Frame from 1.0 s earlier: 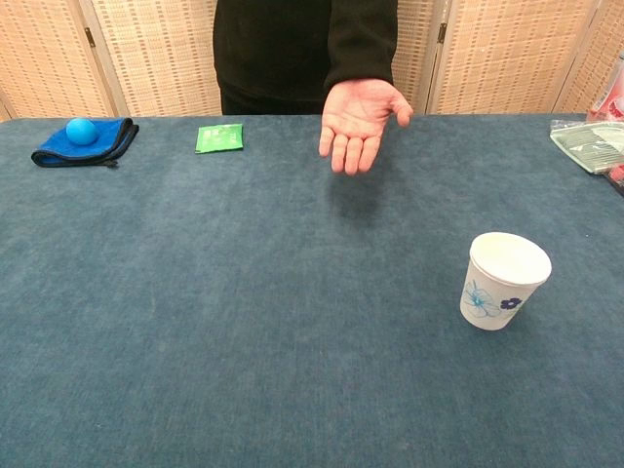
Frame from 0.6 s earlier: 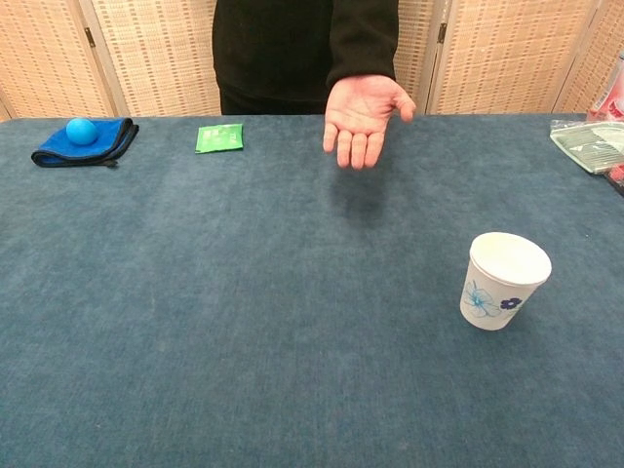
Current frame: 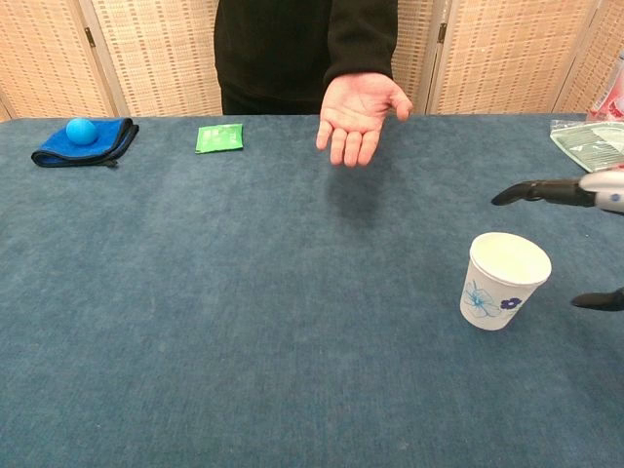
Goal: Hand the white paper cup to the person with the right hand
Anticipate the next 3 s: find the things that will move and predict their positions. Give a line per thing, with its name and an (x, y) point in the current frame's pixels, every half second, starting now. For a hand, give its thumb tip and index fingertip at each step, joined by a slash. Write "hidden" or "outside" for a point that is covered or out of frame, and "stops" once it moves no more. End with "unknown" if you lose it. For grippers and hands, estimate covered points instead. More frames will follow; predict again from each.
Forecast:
white paper cup with flower print: (502, 280) (503, 279) (509, 211) (409, 69) (358, 96) (369, 91) (371, 80)
human hand (left): (403, 118)/(363, 163) (403, 127)/(362, 172) (408, 130)/(365, 175) (424, 135)/(390, 170) (393, 140)/(368, 154) (389, 131)/(368, 130) (399, 107)/(377, 116)
robot hand (right): (572, 301)/(492, 202) (498, 279)/(452, 240) (505, 199)/(462, 170) (393, 40)/(368, 20) (342, 87)/(322, 52) (419, 69)/(404, 10) (594, 113)/(622, 49)

